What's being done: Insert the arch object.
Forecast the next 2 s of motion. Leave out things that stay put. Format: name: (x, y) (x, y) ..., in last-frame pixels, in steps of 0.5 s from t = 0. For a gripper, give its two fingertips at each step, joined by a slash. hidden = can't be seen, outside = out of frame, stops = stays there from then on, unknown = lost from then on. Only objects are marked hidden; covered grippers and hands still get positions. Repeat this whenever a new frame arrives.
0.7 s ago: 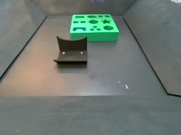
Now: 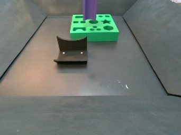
purple arch peg: (90, 4) (83, 10) (80, 13) (79, 15) (77, 19)
robot gripper: outside (72, 3)/(89, 3) (72, 5)/(88, 6) (71, 10)/(87, 10) (69, 15)/(85, 15)

